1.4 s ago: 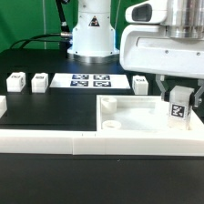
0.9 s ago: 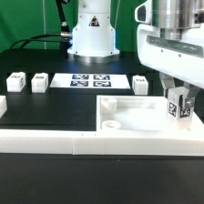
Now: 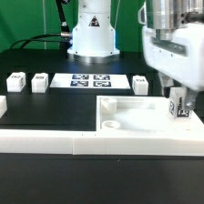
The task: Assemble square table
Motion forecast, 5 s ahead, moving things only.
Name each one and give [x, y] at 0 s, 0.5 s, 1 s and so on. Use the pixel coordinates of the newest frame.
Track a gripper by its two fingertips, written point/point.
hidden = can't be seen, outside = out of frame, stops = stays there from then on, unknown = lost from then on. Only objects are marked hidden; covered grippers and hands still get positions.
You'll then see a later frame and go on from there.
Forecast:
gripper: [168, 97]/[188, 107] [156, 98]/[192, 103] [160, 100]/[201, 98] [161, 104]/[192, 101] [167, 103]/[186, 103] [173, 101]/[190, 104] [176, 100]/[186, 105] [180, 100]/[184, 105] [184, 100]/[181, 106] [183, 100]/[181, 105] [184, 98]/[179, 109]

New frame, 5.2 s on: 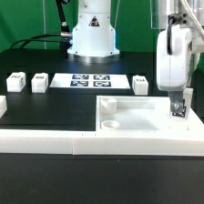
gripper: [184, 98]/[179, 109] [184, 97]/[180, 109] [179, 68]/[197, 73] [180, 73]/outside [174, 80]/outside [153, 88]/[188, 88] [150, 89]/[184, 87] [140, 81]/[170, 80] [132, 78]/[161, 78] [131, 76]/[159, 77] [133, 81]/[159, 82]

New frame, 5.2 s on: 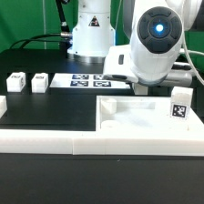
white table leg with tags: [140, 85] [141, 85] [141, 85] [138, 71] [132, 57] [130, 42] [125, 46] [105, 47] [86, 47] [102, 54] [114, 63]
gripper: [131, 83]/[157, 85] [135, 84]/[151, 85] [136, 84]/[148, 85] [130, 63]/[142, 63] [126, 61]/[139, 61] [121, 41]/[136, 41] [116, 46]/[133, 44] [96, 44]/[115, 43] [76, 42]/[95, 44] [107, 49]/[127, 49] [104, 50]/[125, 51]

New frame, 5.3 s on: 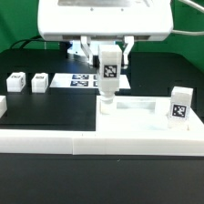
white table leg with tags: [109, 73] [122, 92] [115, 98] [115, 98] [114, 98] [114, 106] stops
gripper: [97, 66]/[116, 66] [111, 89]/[129, 88] [106, 94]/[124, 93] [104, 95]/[122, 94] [102, 92]/[120, 92] [103, 102]/[120, 102] [103, 104]/[121, 104] [93, 105]/[130, 104] [92, 105]/[131, 105] [102, 90]/[141, 86] [98, 95]/[138, 91]

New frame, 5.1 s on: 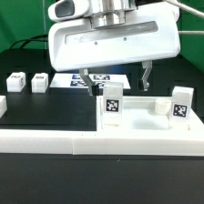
gripper: [98, 95]/[138, 91] [88, 100]/[128, 103] [91, 99]/[132, 101] [90, 99]/[129, 101] [97, 101]/[121, 102] [100, 101]/[116, 103] [107, 98]/[111, 104] [108, 98]/[108, 104] [108, 95]/[128, 104] [96, 98]/[131, 104] [89, 102]/[125, 102]

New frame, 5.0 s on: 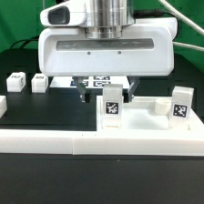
gripper: [89, 102]/[125, 102] [100, 101]/[116, 103] [108, 100]/[116, 106] [117, 102]/[115, 108] [110, 100]/[127, 110] [100, 102]/[133, 108] [104, 103]/[126, 106] [107, 103]/[119, 107] [116, 103]/[115, 109] [117, 103]/[114, 111] [107, 103]/[124, 113]

